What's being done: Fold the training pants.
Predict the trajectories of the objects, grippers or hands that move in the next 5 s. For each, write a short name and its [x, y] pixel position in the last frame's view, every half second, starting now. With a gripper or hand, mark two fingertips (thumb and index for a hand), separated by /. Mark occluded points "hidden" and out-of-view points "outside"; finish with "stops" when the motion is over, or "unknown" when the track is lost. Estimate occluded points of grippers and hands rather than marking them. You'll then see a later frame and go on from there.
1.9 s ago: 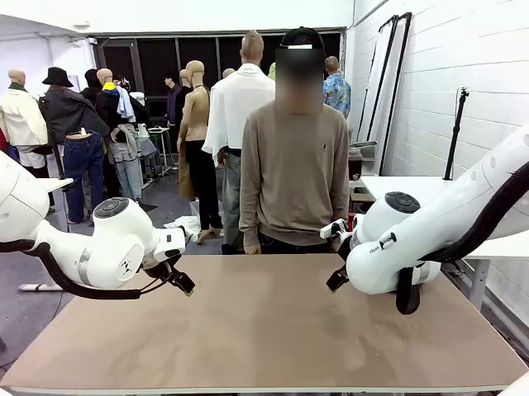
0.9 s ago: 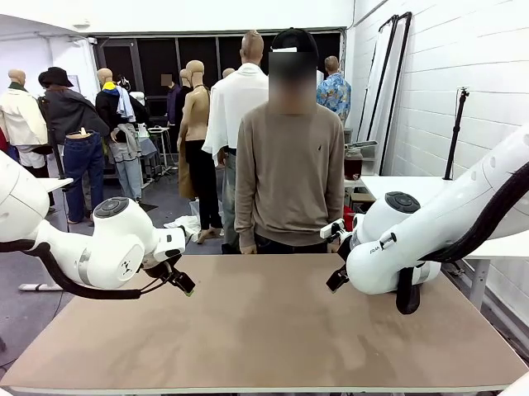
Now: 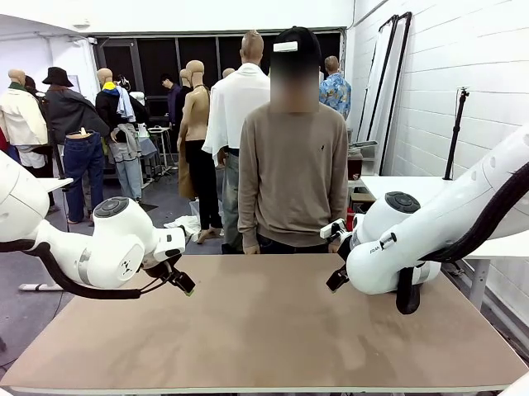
gray training pants: hidden [397, 247] [397, 247] [397, 247] [397, 247] [397, 247] [397, 247] [397, 247] [397, 242] [395, 183] [352, 116]
hand on the left: [259, 255]/[254, 264] [260, 256]/[255, 265] [263, 256]/[258, 265] [264, 255]/[259, 264] [266, 254]/[260, 262] [283, 238]/[279, 244] [326, 203]/[324, 210] [390, 216]/[399, 215] [392, 214]/[392, 222] [379, 120]/[378, 132] outside
hand on the right: [331, 252]/[335, 260] [331, 253]/[336, 261] [332, 252]/[337, 261] [332, 252]/[337, 261] [332, 252]/[337, 261] [333, 252]/[338, 260] [333, 252]/[338, 260] [330, 251]/[333, 259] [338, 248]/[342, 253] [355, 171]/[360, 168] [355, 78]/[360, 71]
robot's left gripper: [190, 293]/[169, 280] [186, 275]/[163, 263] [188, 257]/[165, 245] [186, 238]/[164, 226] [186, 240]/[169, 226] [186, 234]/[174, 218] stops
robot's right gripper: [353, 276]/[331, 290] [350, 262]/[327, 275] [356, 237]/[334, 249] [357, 227]/[337, 240] [354, 221]/[340, 235] [348, 217]/[339, 230] stops

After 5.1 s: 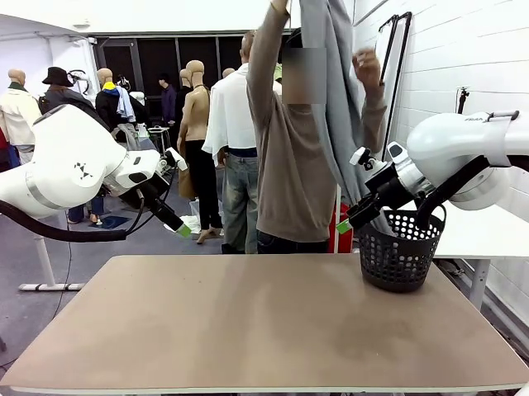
gray training pants: [341, 103] [285, 95] [282, 146] [279, 197] [283, 223] [282, 228] [278, 242] [282, 253] [271, 191] [274, 222] [283, 215]
hand on the left: outside outside outside [267, 154]/[264, 163] [264, 162]/[258, 171] [261, 186]/[257, 195] [251, 201]/[252, 212] [254, 215]/[255, 222] [231, 111]/[229, 123] [236, 164]/[238, 176] [229, 150]/[229, 161]
hand on the right: [355, 59]/[360, 52] [347, 35]/[352, 30] [327, 92]/[329, 90] [307, 148]/[306, 150] [292, 157]/[289, 163] [291, 159]/[290, 166] [305, 194]/[307, 202] [312, 219]/[312, 226] [322, 111]/[320, 125] [317, 168]/[318, 181] [317, 153]/[314, 163]

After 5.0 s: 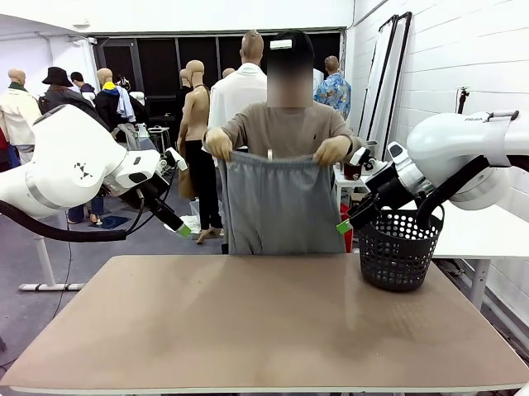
gray training pants: [283, 215] [283, 209] [282, 204] [283, 204] [284, 205] [288, 203] [286, 197] [275, 195] [264, 189] [260, 184] [259, 179]
hand on the left: [229, 150]/[229, 161] [249, 142]/[247, 152] [269, 134]/[265, 144] [272, 134]/[272, 145] [275, 134]/[279, 146] [269, 151]/[269, 161] [259, 129]/[254, 143] [265, 120]/[266, 131] [266, 115]/[262, 125] [266, 106]/[261, 117] [266, 96]/[262, 109]
hand on the right: [317, 153]/[314, 163] [302, 140]/[299, 146] [287, 126]/[284, 130] [289, 131]/[287, 138] [291, 136]/[290, 146] [290, 131]/[288, 143] [297, 117]/[292, 131] [292, 119]/[282, 132] [289, 213]/[281, 221] [300, 239]/[295, 246] [313, 244]/[312, 250]

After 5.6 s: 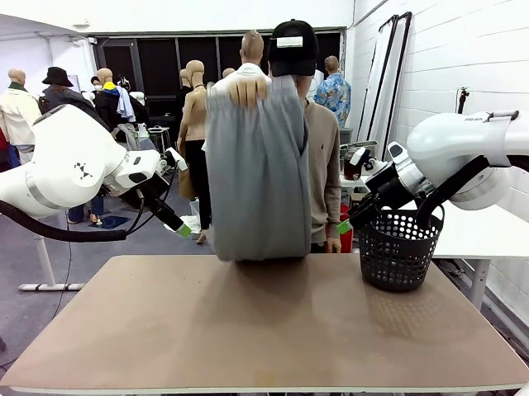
gray training pants: [258, 174] [262, 187] [266, 199] [268, 208] stops
hand on the left: [265, 85]/[263, 99] [271, 99]/[269, 112] [277, 113]/[276, 124] [279, 123]/[279, 134] [278, 126]/[277, 140] [278, 127]/[278, 141] [280, 128]/[279, 142] [281, 129]/[280, 144] stops
hand on the right: [329, 249]/[333, 255] [335, 248]/[339, 254] [341, 247]/[345, 253] [343, 247]/[347, 253] [340, 248]/[344, 254] stops
robot's left gripper: [187, 233]/[174, 218] [187, 233]/[174, 218] [187, 233]/[174, 218] [187, 233]/[174, 218] [187, 233]/[174, 219] [179, 231]/[170, 215] [174, 220]/[172, 203] [177, 221]/[182, 202] [184, 218]/[185, 201] [183, 220]/[186, 202] [189, 214]/[192, 195]
robot's right gripper: [348, 217]/[339, 230] [348, 217]/[339, 230] [348, 217]/[339, 230] [348, 217]/[339, 230] [349, 217]/[340, 230] [357, 210]/[350, 225] [351, 203]/[351, 220] [343, 198]/[347, 216] [339, 198]/[341, 214] [339, 200]/[342, 216] [333, 198]/[335, 215]

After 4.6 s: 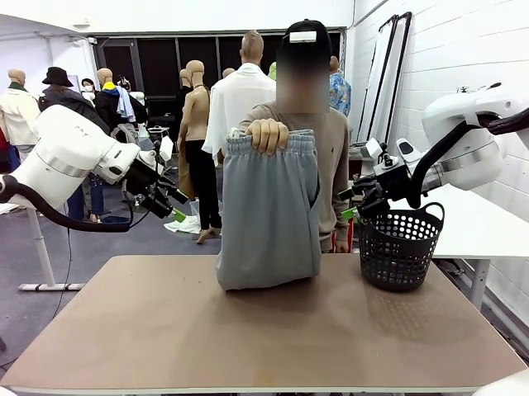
robot's left gripper: [184, 220]/[187, 202] [191, 213]/[193, 195] [201, 213]/[203, 195] [203, 211]/[205, 193] [204, 211]/[206, 194] [208, 205]/[210, 189] [215, 194]/[217, 178] [220, 189]/[221, 174] [230, 192]/[229, 177] [236, 190]/[235, 174] [237, 188]/[236, 171]
robot's right gripper: [339, 200]/[342, 216] [331, 198]/[334, 215] [325, 196]/[334, 210] [326, 195]/[333, 210] [324, 193]/[332, 208] [319, 183]/[324, 197] [317, 176]/[322, 191] [316, 176]/[321, 191] [315, 176]/[321, 191] [314, 176]/[321, 190] [311, 169]/[317, 184]

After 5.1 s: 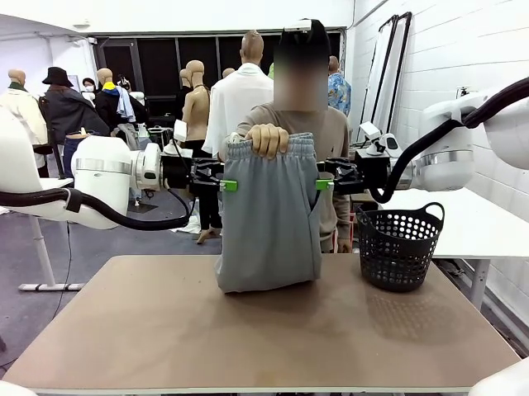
hand on the left: [283, 138]/[283, 152] [283, 137]/[283, 151] [284, 136]/[284, 150] [284, 137]/[284, 151] [282, 137]/[282, 151] [281, 137]/[281, 151] [281, 139]/[279, 153] [281, 131]/[275, 138] [275, 104]/[275, 91] outside outside
hand on the right: [340, 249]/[344, 255] [339, 249]/[343, 255] [339, 248]/[343, 255] [339, 248]/[343, 255] [339, 248]/[343, 255] [338, 248]/[343, 254] [338, 248]/[342, 254] [338, 248]/[342, 254] [333, 250]/[338, 256] [324, 251]/[329, 258] outside
robot's left gripper: [237, 186]/[236, 170] [237, 180]/[236, 163] [240, 180]/[239, 164] [245, 178]/[245, 170] stops
robot's right gripper: [309, 169]/[315, 184] [303, 171]/[310, 185] [299, 169]/[305, 182] [294, 173]/[296, 178] stops

